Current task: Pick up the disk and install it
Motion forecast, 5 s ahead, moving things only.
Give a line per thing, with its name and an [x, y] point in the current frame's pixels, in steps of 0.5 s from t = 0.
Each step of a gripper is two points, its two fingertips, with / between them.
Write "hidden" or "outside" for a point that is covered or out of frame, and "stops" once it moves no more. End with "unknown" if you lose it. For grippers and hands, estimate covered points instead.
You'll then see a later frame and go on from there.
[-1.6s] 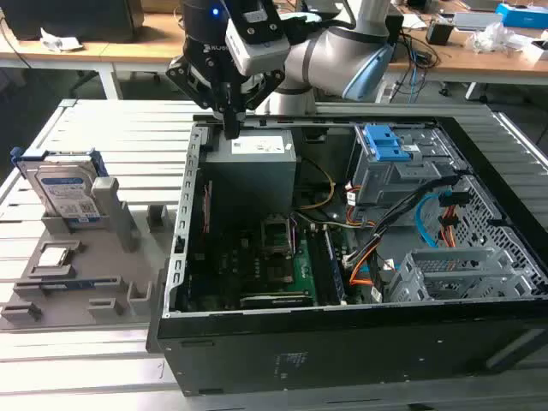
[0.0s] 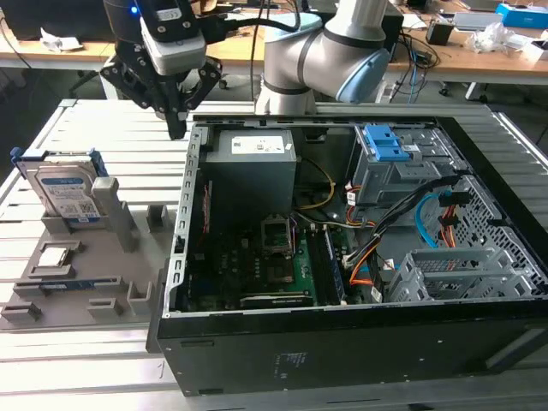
gripper: [181, 136]/[181, 136] [169, 136]/[169, 136] [156, 136]/[155, 136] [146, 136]/[146, 136] [136, 136]/[135, 136] [128, 136]/[127, 136] [117, 136]/[117, 136] [108, 136]/[108, 136] [95, 136]/[95, 136] [82, 136]/[81, 136] [69, 136]/[68, 136]

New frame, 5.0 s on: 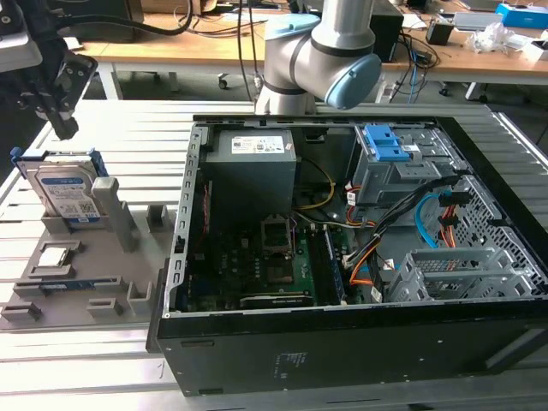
gripper: [69, 136]/[68, 136] [58, 136]/[58, 136] [48, 136]/[47, 136] [38, 136]/[37, 136] [29, 136]/[28, 136] [21, 136]/[21, 136] [12, 136]/[11, 136] [1, 137]/[0, 137] outside stops

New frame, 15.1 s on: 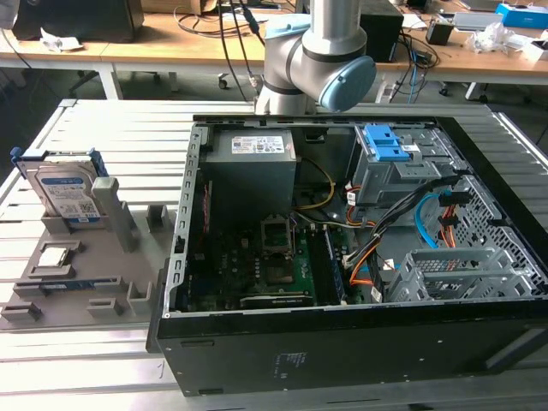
gripper: outside outside outside outside outside outside outside outside outside outside [15, 123]/outside

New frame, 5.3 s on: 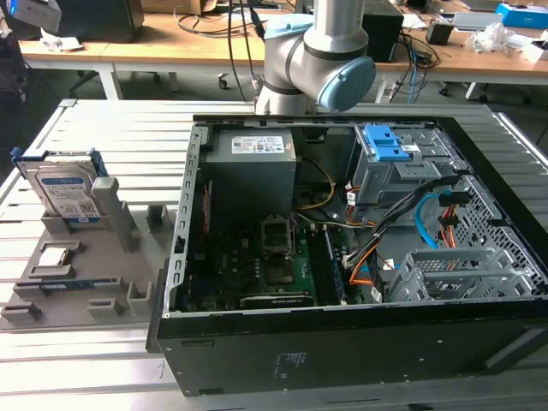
gripper: [22, 125]/[4, 150] [31, 132]/[14, 157] [37, 141]/[21, 165] [41, 149]/[26, 174] [44, 153]/[29, 177] [48, 154]/[34, 177] [50, 156]/[38, 180] [54, 163]/[43, 186] [55, 163]/[44, 187] [59, 163]/[49, 187] [60, 179]/[55, 192]

